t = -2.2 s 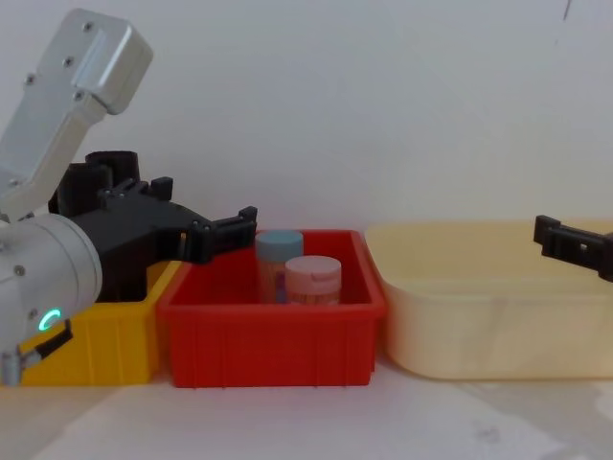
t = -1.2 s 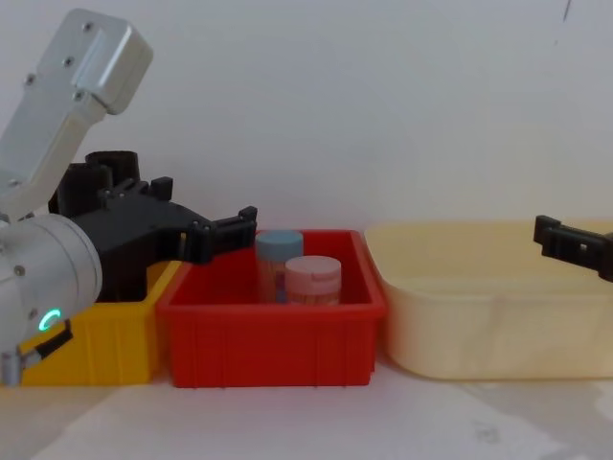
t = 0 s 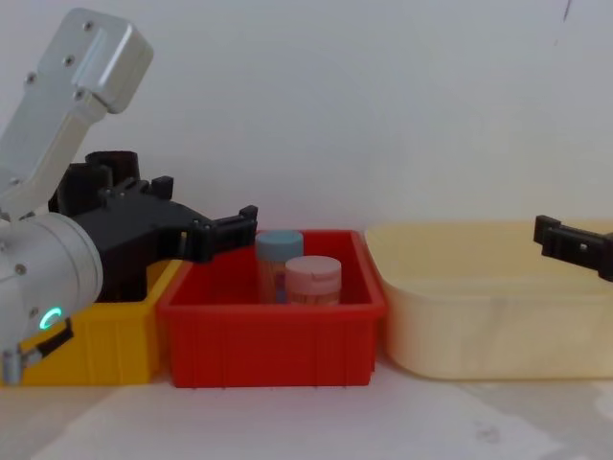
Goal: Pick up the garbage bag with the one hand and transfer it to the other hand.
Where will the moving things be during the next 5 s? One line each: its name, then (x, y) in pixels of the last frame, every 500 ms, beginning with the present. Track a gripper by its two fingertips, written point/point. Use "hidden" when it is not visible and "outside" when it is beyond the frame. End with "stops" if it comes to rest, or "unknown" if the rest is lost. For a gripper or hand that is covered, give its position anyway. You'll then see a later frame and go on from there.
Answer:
left gripper: (251, 222)/(167, 190) (260, 211)/(177, 176) (169, 194)/(103, 172) (79, 177)/(30, 167) (50, 185)/(0, 177) (64, 204)/(2, 192) (81, 210)/(12, 196) (103, 218)/(34, 206) (124, 219)/(53, 207) (154, 210)/(78, 198) (160, 209)/(86, 196)
right gripper: (540, 230)/(611, 217) (519, 227)/(604, 210) (470, 203)/(548, 188) (421, 179)/(492, 167) (402, 179)/(468, 168) (406, 190)/(471, 180) (418, 192)/(482, 181) (429, 188)/(493, 176) (423, 190)/(487, 176) (387, 207)/(446, 189) (340, 219)/(394, 197)

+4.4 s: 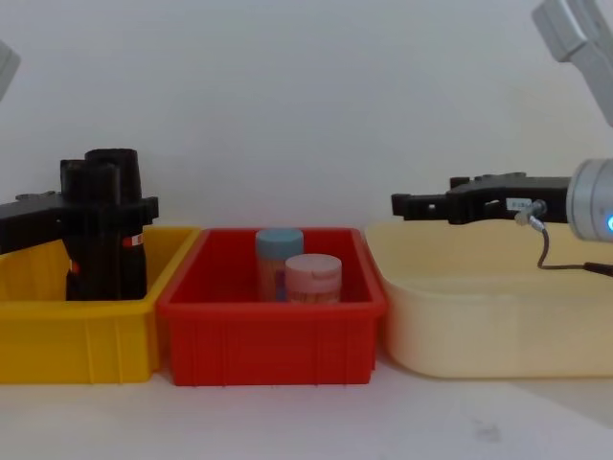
black garbage bag roll: (95, 258) (98, 257) (102, 257) (102, 257) (102, 257) (102, 257) (102, 257) (102, 257) (109, 258) (120, 259) (121, 256)
left gripper: (152, 211)/(77, 198) (158, 209)/(84, 196) (165, 207)/(92, 195) (165, 207)/(92, 195) (166, 206)/(92, 195) (166, 206)/(92, 195) (166, 206)/(92, 195) (166, 206)/(92, 195) (158, 204)/(108, 195) (151, 203)/(121, 196) (153, 201)/(122, 194)
right gripper: (397, 205)/(456, 188) (349, 217)/(404, 195) (302, 229)/(352, 203) (286, 247)/(336, 218) (270, 264)/(320, 234) (269, 270)/(317, 240) (271, 288)/(316, 256) (278, 290)/(302, 268) stops

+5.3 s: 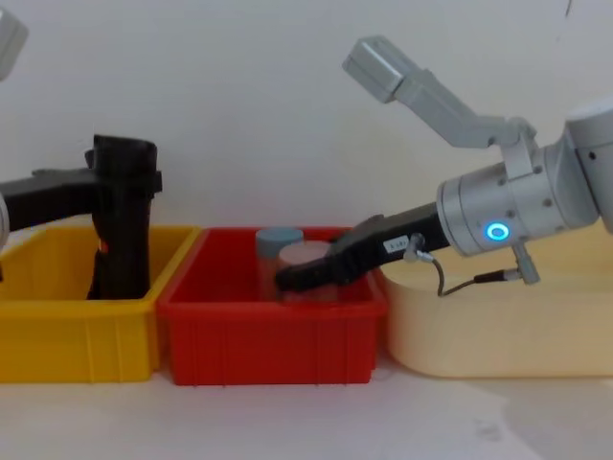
black garbage bag roll: (124, 235) (155, 166) (221, 116) (336, 93) (452, 71) (480, 63) (488, 60) stops
toothpick jar with pink lid: (308, 291) (354, 228) (414, 203) (497, 237) (580, 271) (581, 277) stops
left gripper: (156, 182)/(125, 176) (188, 116)/(158, 114) (253, 68)/(225, 69) (368, 47)/(342, 51) (484, 27)/(460, 33) (513, 18)/(489, 25) (522, 15)/(498, 22) stops
right gripper: (280, 281)/(302, 260) (325, 214)/(348, 196) (388, 171)/(415, 157) (478, 164)/(514, 153) (568, 157)/(611, 149) (568, 148)/(611, 144) (543, 113)/(594, 107) (503, 123)/(579, 112) (501, 107)/(551, 118) (506, 80)/(556, 90) (499, 86)/(544, 92)

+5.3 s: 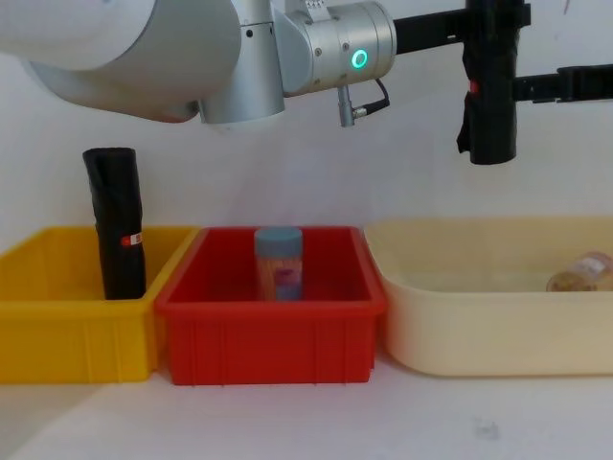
black garbage bag roll: (491, 59) (491, 59) (491, 59) (491, 59) (486, 60) (484, 60) (492, 64) (514, 72) (552, 88) (567, 172) (527, 258)
toothpick jar with pink lid: (584, 276) (584, 276) (584, 276) (584, 276) (584, 276) (584, 276) (584, 276) (584, 276) (584, 276) (600, 280) hidden
left gripper: (526, 14)/(502, 21) (526, 14)/(502, 21) (526, 14)/(502, 21) (526, 14)/(502, 21) (526, 14)/(502, 21) (526, 14)/(502, 21) (529, 14)/(499, 21) (537, 13)/(493, 22) (542, 12)/(488, 23) stops
right gripper: (494, 90)/(537, 93) (484, 86)/(533, 90) (470, 84)/(521, 88) (449, 88)/(497, 88) (444, 87)/(479, 88) (442, 87)/(471, 88) (450, 89)/(476, 90) (472, 93)/(497, 94) (512, 104)/(536, 103) (554, 117)/(597, 117) (564, 123)/(610, 120)

